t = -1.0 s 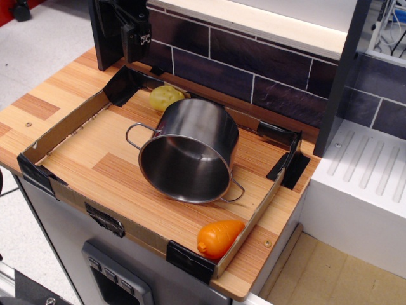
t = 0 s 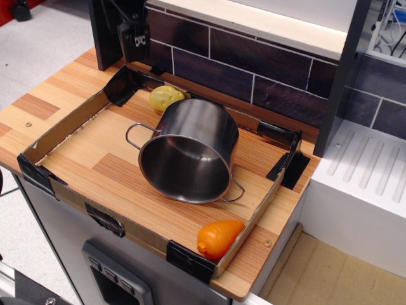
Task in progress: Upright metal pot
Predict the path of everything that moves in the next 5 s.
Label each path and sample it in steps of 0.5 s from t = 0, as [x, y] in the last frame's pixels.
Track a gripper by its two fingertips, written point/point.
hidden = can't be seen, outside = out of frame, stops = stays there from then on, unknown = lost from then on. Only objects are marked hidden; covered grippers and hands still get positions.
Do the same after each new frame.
stainless steel pot: [189, 151] [189, 151] [189, 151] [189, 151] [189, 151] [189, 151] [191, 151] [191, 150] [177, 140] [161, 131] [153, 130]
black robot gripper: [135, 61]/[117, 36] [128, 82]/[121, 55] [134, 121]/[139, 85] [143, 142]/[152, 101] [146, 167]/[160, 121] [160, 177]/[172, 132] [166, 181]/[176, 141] [162, 162]/[163, 133] [153, 127]/[141, 113] [131, 116]/[117, 104] [124, 117]/[109, 107]

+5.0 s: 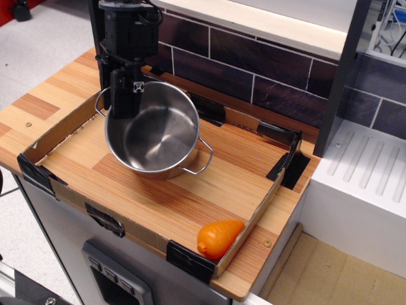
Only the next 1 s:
stainless steel pot: [153, 130] [147, 141] [147, 144]
black robot gripper: [124, 117]/[109, 107] [120, 124]/[102, 99] [122, 116]/[105, 81]

